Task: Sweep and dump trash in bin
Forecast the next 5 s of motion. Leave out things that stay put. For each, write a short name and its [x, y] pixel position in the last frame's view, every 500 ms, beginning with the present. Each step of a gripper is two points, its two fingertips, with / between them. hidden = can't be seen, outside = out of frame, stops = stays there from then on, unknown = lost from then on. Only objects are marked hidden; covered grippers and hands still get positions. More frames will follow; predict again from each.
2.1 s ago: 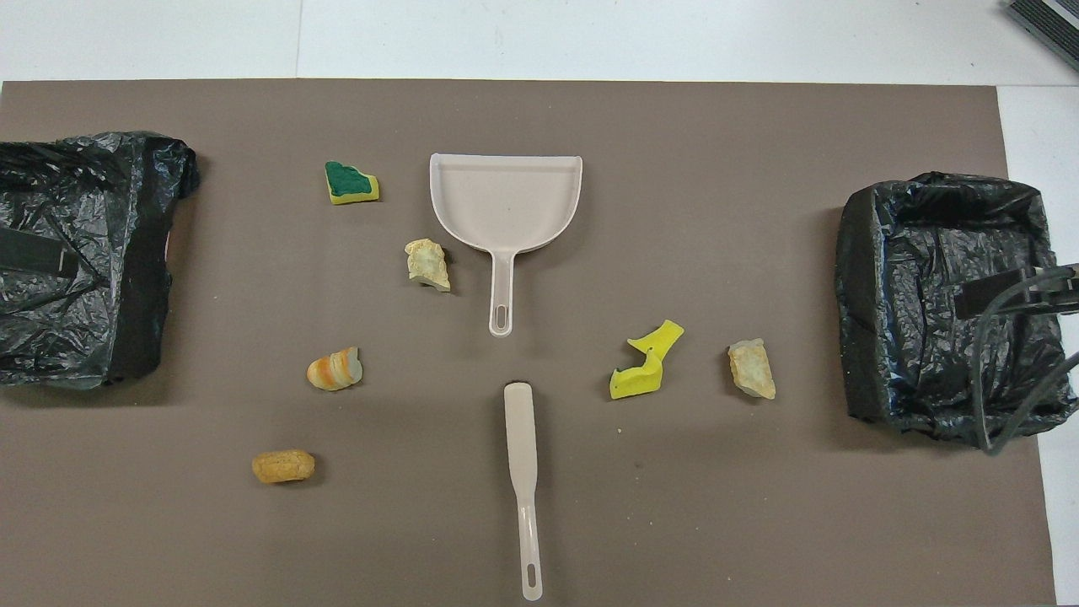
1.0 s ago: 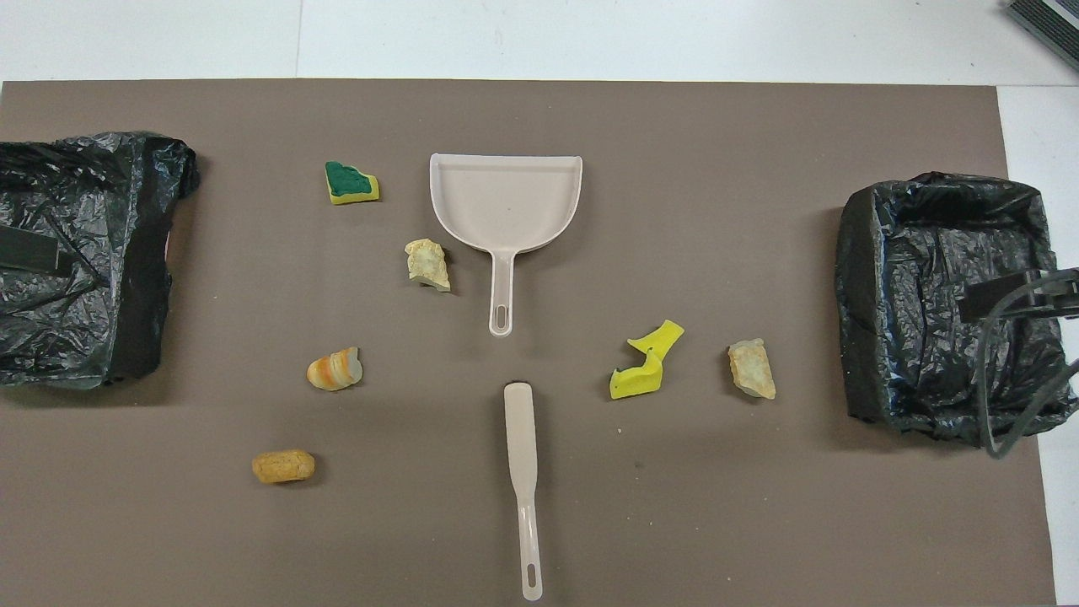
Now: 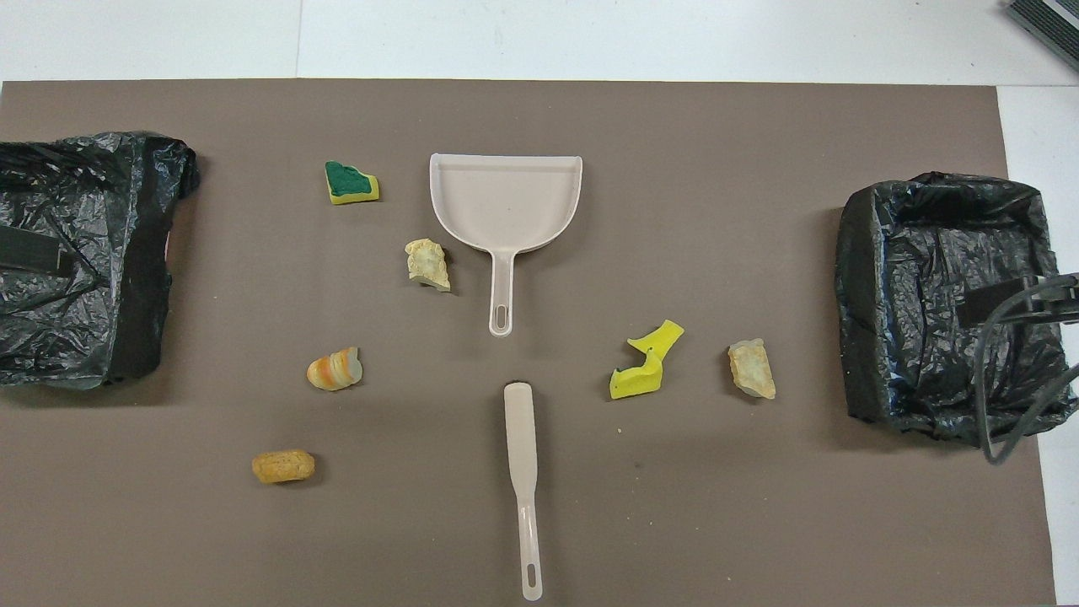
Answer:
beige hand brush: [524, 487] [524, 487] [524, 487] [524, 487] [524, 487] [524, 487] [524, 487] [524, 487] [522, 487] [508, 488] [443, 490]
robot's left gripper: [59, 264]/outside [93, 271]/outside [248, 323]/[159, 318] [370, 380]/[288, 374] [465, 423]/[389, 420] [531, 467]/[462, 464] [547, 508]/[481, 504] [545, 520]/[482, 516] [534, 521]/[495, 519] [518, 522]/[501, 521] [455, 523]/[436, 525]
robot's right gripper: [1065, 310]/[967, 314] [1065, 311]/[967, 315] [1062, 314]/[964, 318] [1056, 316]/[959, 321] [1033, 307]/[938, 314] [919, 285]/[837, 297] [740, 254]/[672, 270] [625, 244]/[562, 258] [563, 248]/[500, 254] [532, 271]/[471, 271] [516, 278]/[475, 282]

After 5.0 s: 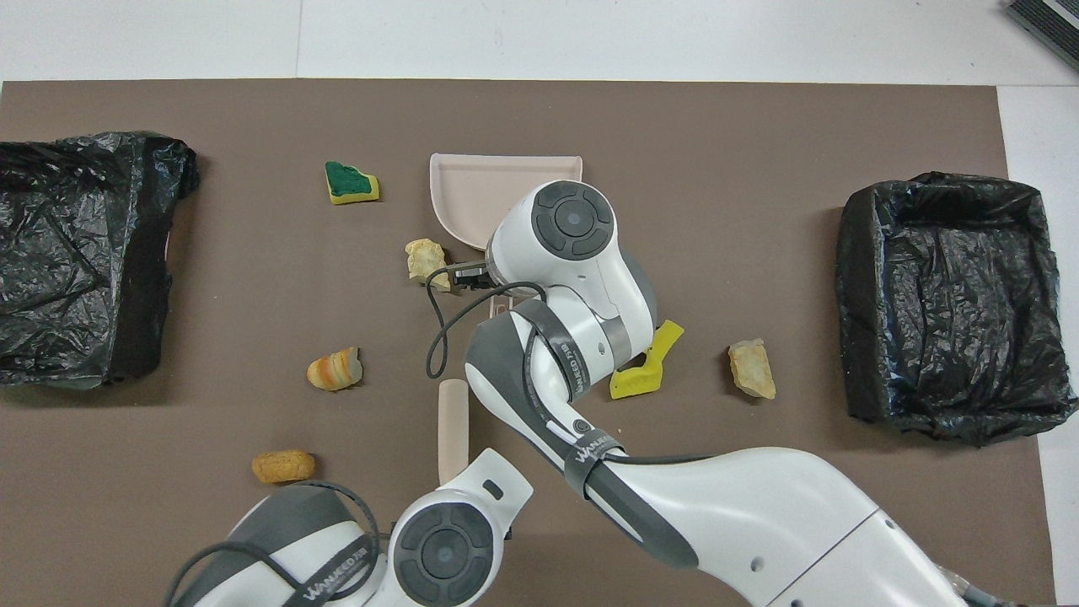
beige dustpan: [506, 223] [491, 221] [510, 232] [536, 256] [578, 312] [593, 341] [598, 352] [591, 354] [580, 354] stops
beige hand brush: [454, 491] [340, 491] [282, 503] [250, 506] [282, 470] [309, 414] [320, 399] [308, 448] [303, 493] [338, 457] [360, 403]
pale bread chunk: [428, 265] [415, 291] stops
striped croissant piece: [335, 369] [335, 369] [335, 369] [335, 369] [335, 369] [340, 368] [361, 363] [361, 363] [361, 363] [361, 363] [389, 350]
orange-brown nugget: [283, 465] [283, 465] [283, 465] [283, 465] hidden hidden [337, 441] [344, 439] [346, 437] [362, 425] [383, 398]
robot's left gripper: [465, 522]/[446, 524] [358, 520]/[338, 525] [293, 517]/[274, 528] [276, 533]/[258, 546] [310, 495]/[294, 508] [335, 434]/[319, 444] [338, 424]/[320, 429] [313, 464]/[293, 472] [329, 516]/[310, 526] [362, 479]/[346, 489] [374, 427]/[356, 431]
robot's right gripper: [516, 278]/[474, 282] [511, 279]/[490, 281] [579, 275]/[559, 283] [606, 284]/[590, 300] [653, 315]/[643, 336] [667, 324]/[667, 347] [672, 326]/[674, 349] [663, 333]/[664, 356] [658, 336]/[658, 358] [656, 340]/[656, 362] [650, 343]/[649, 366]

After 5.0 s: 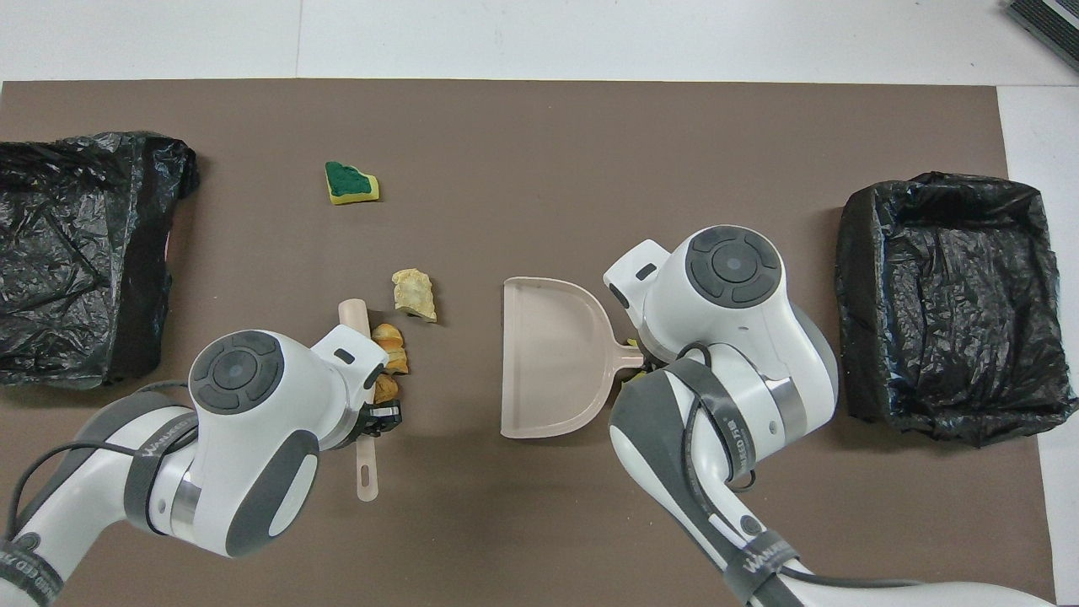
beige dustpan: [572, 357] [569, 357] [568, 357] [568, 357] [568, 357] [568, 357] [572, 364] [574, 375] [570, 384] [561, 384] [560, 385]
beige hand brush: [361, 400] [445, 411] [512, 416] [449, 411] [358, 424] [323, 446] [355, 423] [400, 413] [463, 437] [496, 428] [447, 365]
pale bread chunk: [413, 295] [433, 297] stops
striped croissant piece: [391, 349] [474, 353] [512, 351] [504, 355] [501, 356] [501, 356] [501, 358] [500, 366] [517, 390] [564, 422] [553, 417]
orange-brown nugget: [384, 396] [374, 389] [373, 388] hidden [373, 388] [373, 388] [389, 378] [424, 367] [499, 365] [558, 372] [499, 350]
robot's left gripper: [375, 426]/[357, 430] [455, 438]/[438, 438] [525, 449]/[507, 447] [469, 441]/[450, 440] [368, 449]/[348, 453] [345, 471]/[326, 479] [369, 440]/[353, 449] [423, 437]/[407, 443] [475, 471]/[458, 472] [518, 470]/[500, 470] [456, 404]/[438, 401]

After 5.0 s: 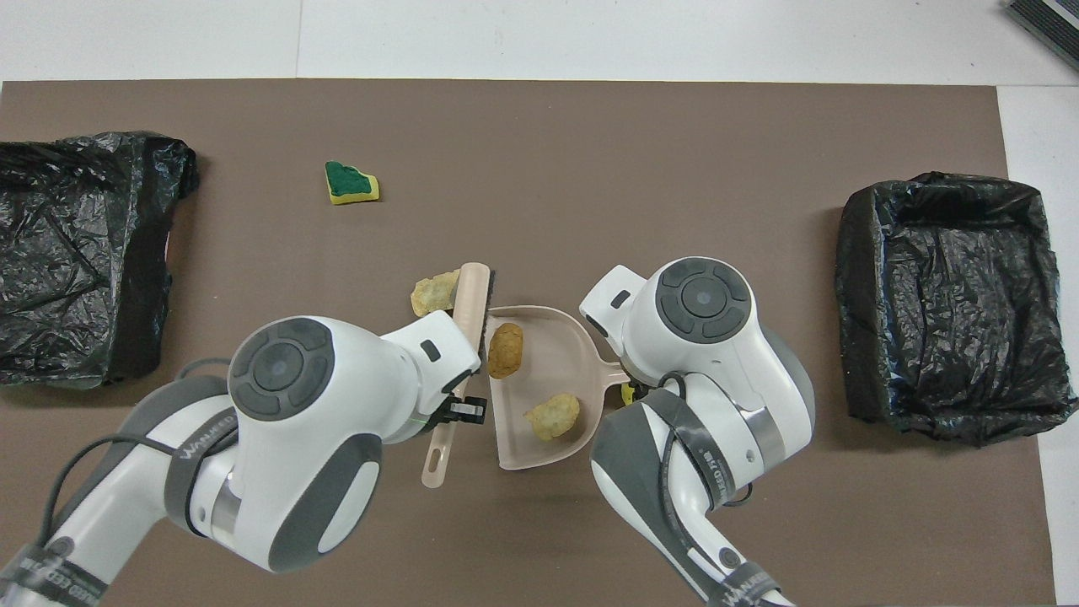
beige hand brush: [455, 373] [356, 288] [265, 217] [252, 200] [286, 231] [356, 305] [424, 383] [461, 401] [457, 409] [460, 463] [458, 484]
green and yellow sponge piece: [351, 184] [351, 184] [351, 184] [351, 184] [360, 211] [428, 287] [492, 363] [523, 370] [507, 349] [504, 383] [494, 386]
pale bread chunk: [437, 293] [437, 293] [437, 293] [437, 293] [438, 294] [460, 312] [535, 375] [569, 388] stops
orange-brown nugget: [504, 351] [451, 346] [450, 346] [450, 346] [451, 346] [459, 361] [477, 405] [486, 427] [487, 427] [487, 432] [495, 428]
robot's left gripper: [467, 412]/[448, 410] [359, 326]/[341, 322] [258, 253]/[240, 247] [231, 227]/[215, 218] [266, 259]/[254, 248] [335, 333]/[324, 322] [408, 414]/[396, 404] [453, 431]/[438, 424] [467, 433]/[449, 434] [475, 492]/[456, 495] [465, 510]/[447, 515]
robot's right gripper: [635, 357]/[637, 380] [637, 366]/[638, 389] [641, 380]/[640, 402] [641, 383]/[638, 405] [635, 387]/[632, 409] [635, 387]/[632, 409] [638, 392]/[636, 414] stops

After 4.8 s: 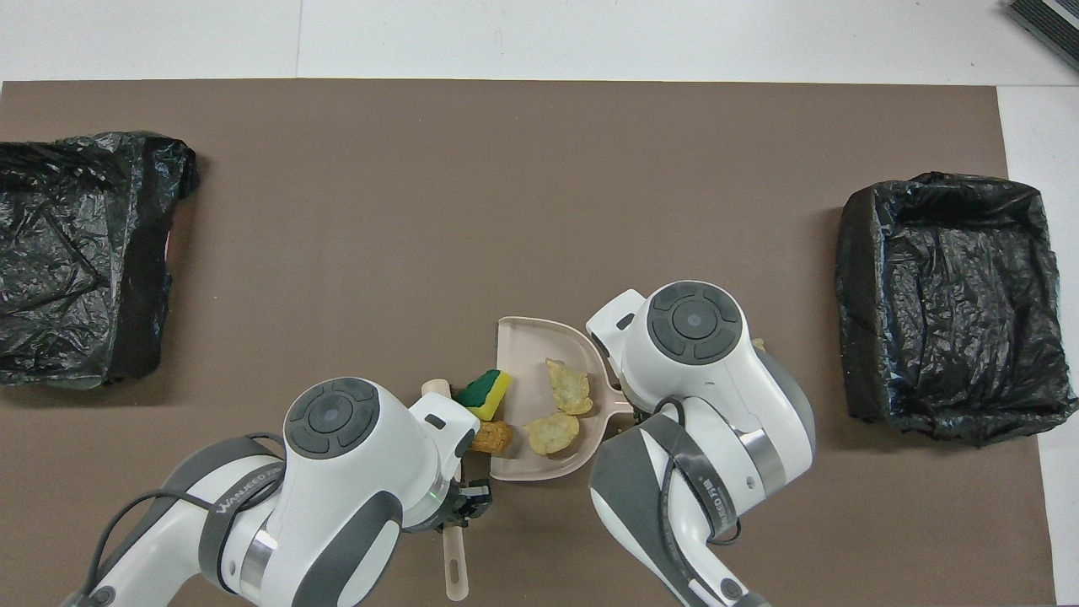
beige dustpan: [565, 400] [565, 399] [565, 398] [566, 391] [571, 383] [595, 371] [629, 364] [638, 366] [626, 371] [582, 382] [574, 384]
beige hand brush: [447, 489] [475, 476] [503, 463] [527, 460] [515, 478] [494, 507] [498, 525] [506, 528] [493, 487] [509, 445] [519, 439]
green and yellow sponge piece: [486, 395] [507, 372] [528, 350] [536, 336] [522, 331] [543, 328] [574, 326] [576, 329] [555, 335] [524, 342] [532, 342]
pale bread chunk: [568, 386] [573, 386] [578, 386] [581, 380] [580, 375] [602, 360] [625, 353] [621, 356] [601, 361] [566, 374] [579, 376]
striped croissant piece: [551, 433] [554, 433] [556, 433] [563, 430] [564, 420] [590, 407] [614, 400] [614, 406] [600, 413] [563, 424] [560, 436]
orange-brown nugget: [484, 437] [512, 415] [540, 394] [552, 388] [545, 382] [565, 372] [590, 367] [588, 372] [568, 379] [536, 386] [544, 386]
robot's left gripper: [463, 515]/[445, 519] [482, 496]/[465, 500] [512, 491]/[494, 492] [538, 492]/[519, 491] [529, 511]/[509, 512] [512, 533]/[491, 537] [518, 554]/[499, 559] [524, 569]/[506, 572] [509, 514]/[492, 517] [525, 471]/[508, 474] [537, 466]/[520, 469]
robot's right gripper: [644, 390]/[643, 412] [644, 390]/[643, 412] [645, 389]/[644, 412] [643, 381]/[641, 403] [642, 378]/[639, 400] [650, 364]/[650, 387] [714, 329]/[716, 353] [713, 335]/[717, 358] [696, 336]/[699, 360] [659, 355]/[658, 378] [648, 356]/[647, 379]

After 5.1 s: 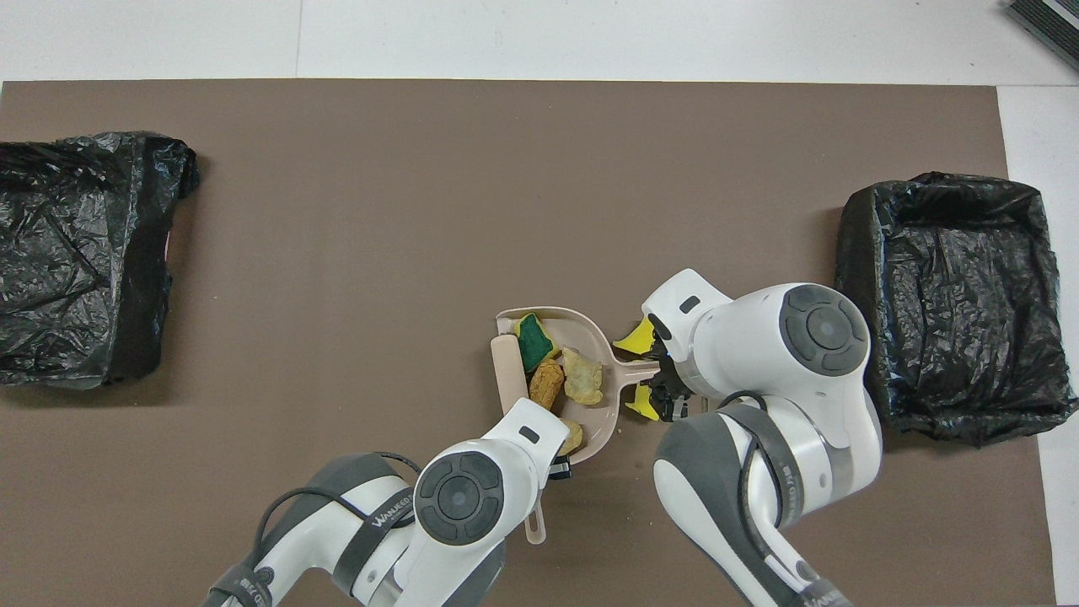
beige dustpan: [573, 384] [578, 384] [585, 375] [585, 374] [590, 362] [614, 356] [660, 336] [664, 335] [634, 328] [576, 338] [568, 342]
beige hand brush: [521, 438] [521, 438] [521, 438] [523, 443] [513, 471] [497, 504] [502, 511] [507, 509] [464, 458] [450, 424] [454, 415]
green and yellow sponge piece: [534, 342] [539, 344] [549, 333] [550, 332] [550, 315] [568, 311] [612, 291] [614, 290] [587, 283] [530, 290] [524, 293]
pale bread chunk: [582, 376] [588, 379] [596, 373] [597, 373] [598, 360] [623, 352] [658, 330] [664, 329] [637, 323] [582, 333] [578, 337]
striped croissant piece: [560, 438] [563, 438] [565, 425] [565, 425] [540, 391] [564, 386] [607, 370] [612, 372] [581, 363] [524, 372] [519, 379]
orange-brown nugget: [546, 386] [551, 386] [558, 376] [558, 376] [547, 356] [568, 350] [610, 330] [614, 330] [584, 322] [528, 331] [523, 336]
yellow scrap: [641, 368] [644, 369] [647, 371] [647, 371] [649, 371] [673, 368] stops
robot's left gripper: [537, 466]/[520, 469] [538, 466]/[521, 469] [538, 466]/[521, 469] [539, 471]/[522, 474] [529, 498]/[511, 501] [513, 537]/[494, 540] [514, 542]/[496, 546] [529, 548]/[511, 552] [481, 487]/[464, 491] [464, 449]/[447, 451] [469, 442]/[452, 443]
robot's right gripper: [648, 357]/[647, 380] [659, 363]/[657, 385] [669, 360]/[667, 382] [677, 348]/[674, 384] [678, 356]/[677, 378] [698, 346]/[698, 368] [751, 316]/[751, 339] [756, 316]/[757, 339] [724, 317]/[723, 339] [657, 334]/[656, 355] [659, 334]/[659, 361]

